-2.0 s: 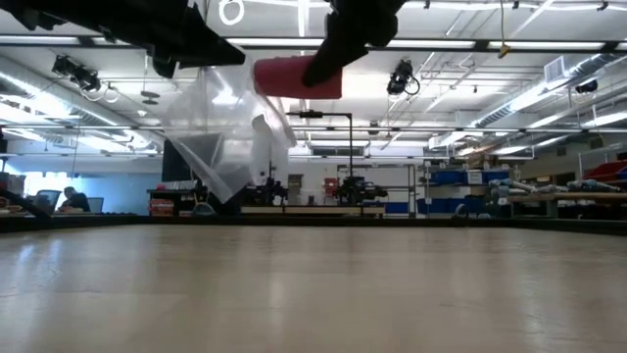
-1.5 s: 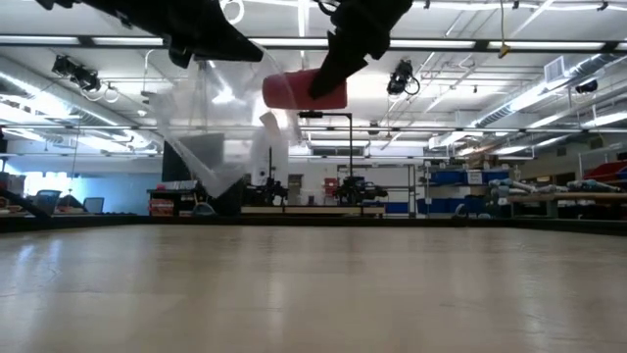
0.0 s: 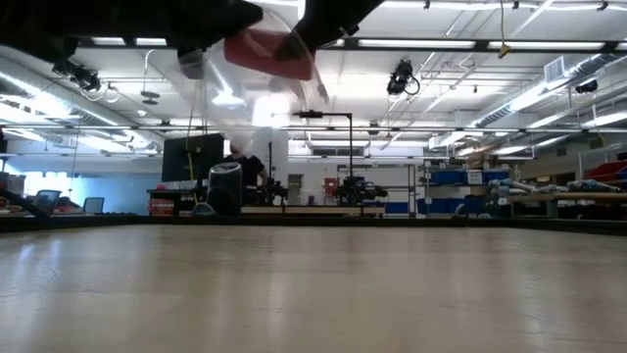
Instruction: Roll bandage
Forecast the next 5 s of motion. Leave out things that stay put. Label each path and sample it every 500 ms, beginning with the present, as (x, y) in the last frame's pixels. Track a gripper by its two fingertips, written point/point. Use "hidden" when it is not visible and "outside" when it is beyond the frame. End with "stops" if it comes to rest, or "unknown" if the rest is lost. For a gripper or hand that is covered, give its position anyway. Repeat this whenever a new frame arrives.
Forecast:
red rolled bandage: (269, 55) (265, 42) (261, 30) (283, 41) (312, 59) (300, 62) (272, 49) (260, 51) (270, 53) (325, 68) (338, 94)
clear plastic zip bag: (250, 75) (253, 53) (256, 32) (271, 35) (289, 44) (280, 45) (260, 37) (252, 37) (260, 41) (307, 60) (312, 80)
robot's left gripper: (261, 11)/(261, 11) outside outside outside outside outside outside outside outside (248, 40)/(249, 37) outside
robot's right gripper: (278, 57)/(278, 58) (260, 24)/(266, 25) outside outside/(336, 0) outside (351, 2)/(353, 13) (361, 4)/(362, 27) outside/(325, 9) outside outside (347, 19)/(347, 19)

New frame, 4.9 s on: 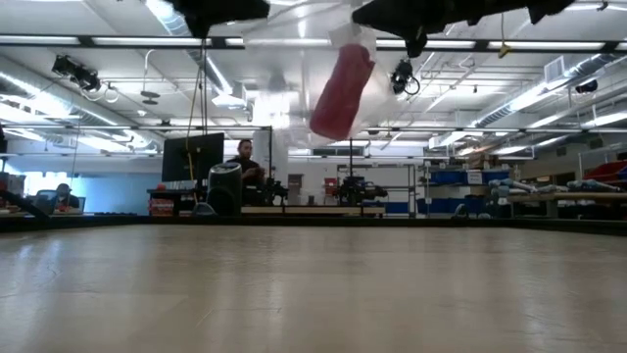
red rolled bandage: (342, 92) (321, 99) (309, 101) (307, 101) (321, 100) (337, 96) (338, 97) (329, 103) (321, 110) (317, 113) (315, 114)
clear plastic zip bag: (316, 78) (292, 87) (277, 88) (274, 86) (286, 90) (303, 96) (309, 101) (304, 103) (299, 105) (293, 105) (288, 103)
robot's left gripper: (267, 14)/(269, 8) outside (303, 3)/outside (308, 3)/outside (305, 15)/(305, 13) (298, 26)/(298, 25) (296, 28)/(296, 27) (292, 35)/(292, 34) (295, 30)/(295, 29) (298, 25)/(298, 24) (302, 13)/(304, 4)
robot's right gripper: (353, 18)/(353, 18) (317, 23)/(317, 23) (304, 21)/(304, 21) (304, 20)/(304, 20) (305, 20)/(305, 20) (305, 21)/(305, 21) (306, 22)/(306, 22) (308, 6)/(310, 13) (304, 13)/(305, 21) (304, 20)/(304, 21) (306, 20)/(306, 20)

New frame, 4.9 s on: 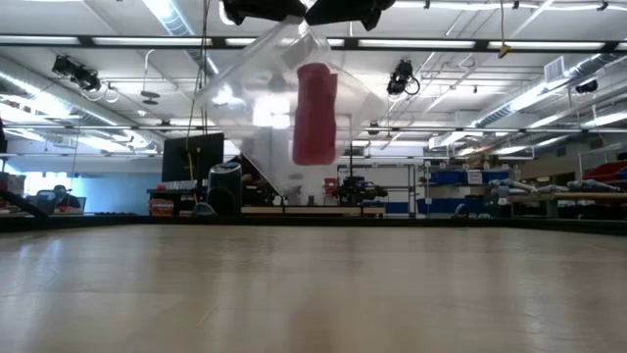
red rolled bandage: (315, 115) (315, 112) (304, 124) (293, 135) (295, 135) (306, 126) (317, 117) (332, 115) (325, 112) stops
clear plastic zip bag: (289, 104) (282, 101) (273, 110) (264, 120) (268, 121) (280, 116) (292, 111) (304, 111) (299, 105) (305, 102) (311, 100)
robot's left gripper: (302, 19)/(304, 12) (298, 14)/(299, 5) (299, 14)/(300, 11) (284, 38)/(284, 37) (287, 29)/(287, 28) (291, 21)/(291, 20) (287, 26)/(287, 25) (282, 33)/(282, 32) (281, 30)/(281, 24) (282, 19)/(282, 18) (266, 50)/(266, 50)
robot's right gripper: (306, 21)/(306, 21) (305, 17)/(305, 17) (304, 15)/(304, 15) (305, 17)/(305, 17) (303, 9)/(304, 17) (284, 31)/(285, 35) (286, 29)/(286, 29) (288, 28)/(288, 28) (289, 23)/(289, 23) (291, 20)/(291, 20) (292, 15)/(292, 15)

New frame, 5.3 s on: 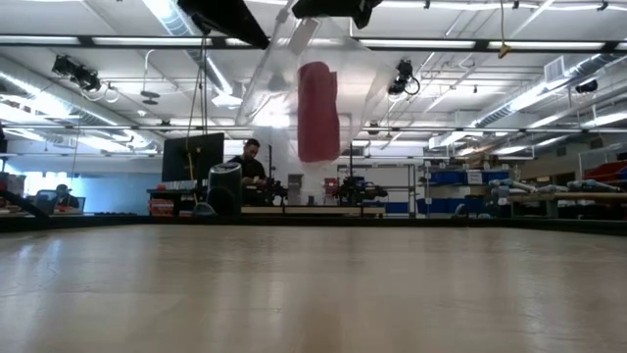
red rolled bandage: (318, 112) (313, 112) (312, 110) (317, 110) (313, 111) (308, 112) (304, 113) (296, 116) (290, 117) (282, 123) (250, 149)
clear plastic zip bag: (311, 98) (302, 96) (299, 95) (304, 95) (300, 94) (297, 93) (293, 92) (287, 94) (281, 96) (273, 101) (249, 119)
robot's left gripper: (267, 44)/(267, 44) (278, 8)/(278, 0) (286, 8)/(285, 0) (281, 17)/(280, 15) (273, 28)/(273, 27) (258, 38)/(258, 37) (248, 44)/(248, 43) (234, 50)/(233, 49) (212, 66)/(211, 65) (192, 71)/(191, 71) (188, 71)/(187, 70)
robot's right gripper: (294, 14)/(294, 14) (293, 9)/(293, 9) (292, 4)/(292, 4) (291, 2)/(291, 2) (292, 0)/(292, 1) outside (295, 7)/(295, 7) (297, 10)/(297, 10) (300, 16)/(300, 16) (302, 18)/(302, 18) (303, 20)/(303, 20)

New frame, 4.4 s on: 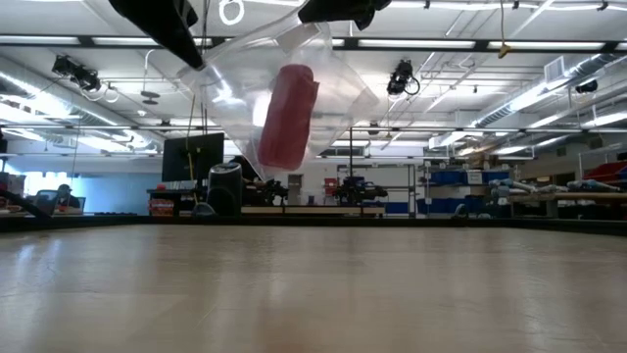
red rolled bandage: (288, 118) (257, 143) (225, 169) (269, 161) (329, 110) (329, 115) (320, 123) (416, 85) (489, 56) hidden hidden
clear plastic zip bag: (278, 98) (254, 115) (229, 132) (256, 121) (313, 72) (319, 75) (318, 82) (408, 54) (475, 31) hidden hidden
robot's left gripper: (195, 70)/(194, 69) (189, 71)/(188, 70) (177, 79)/(175, 78) (199, 67)/(198, 66) (253, 24)/(252, 23) (270, 26)/(269, 24) (276, 39)/(276, 37) outside outside outside outside
robot's right gripper: (302, 18)/(302, 18) (303, 20)/(303, 20) (306, 14)/(306, 19) outside/(304, 12) outside (308, 1)/(306, 18) (310, 19)/(310, 20) outside outside outside outside

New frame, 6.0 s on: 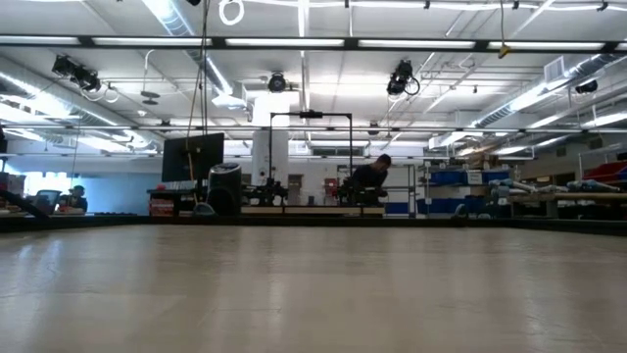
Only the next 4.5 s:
robot's left gripper: outside outside outside outside outside outside (242, 6)/outside (234, 29)/(230, 20) (229, 27)/(224, 16) (222, 28)/(214, 15)
robot's right gripper: outside outside outside outside outside outside outside outside/(589, 95) outside outside

